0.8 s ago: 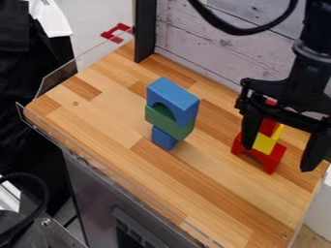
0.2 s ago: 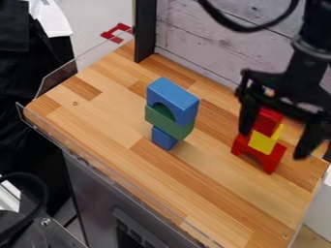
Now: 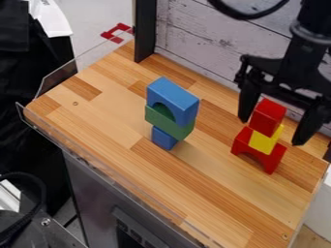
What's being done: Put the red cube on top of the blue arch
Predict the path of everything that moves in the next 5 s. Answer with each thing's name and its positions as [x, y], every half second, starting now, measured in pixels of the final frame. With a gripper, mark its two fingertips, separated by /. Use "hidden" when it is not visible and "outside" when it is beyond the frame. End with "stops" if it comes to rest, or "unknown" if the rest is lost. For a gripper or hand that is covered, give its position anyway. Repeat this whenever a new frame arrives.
red cube: [267, 118] [267, 118] [267, 118] [267, 118] [265, 116] [258, 116] [251, 115] [229, 94] [198, 59] [184, 67] [177, 78]
black robot gripper: [243, 122]/[296, 144] [242, 115]/[292, 136] [241, 114]/[290, 134] [241, 117]/[290, 135] [246, 122]/[279, 134] [237, 122]/[272, 135] [228, 122]/[266, 137] [207, 101]/[244, 115] [177, 66]/[213, 78] [164, 74]/[198, 85] [157, 84]/[190, 95]

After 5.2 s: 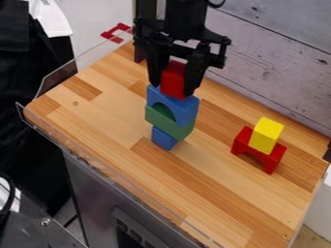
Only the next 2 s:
black robot gripper: [155, 86]/[188, 96] [150, 87]/[187, 98] [144, 87]/[189, 100] [154, 54]/[208, 70] [200, 81]/[253, 99]

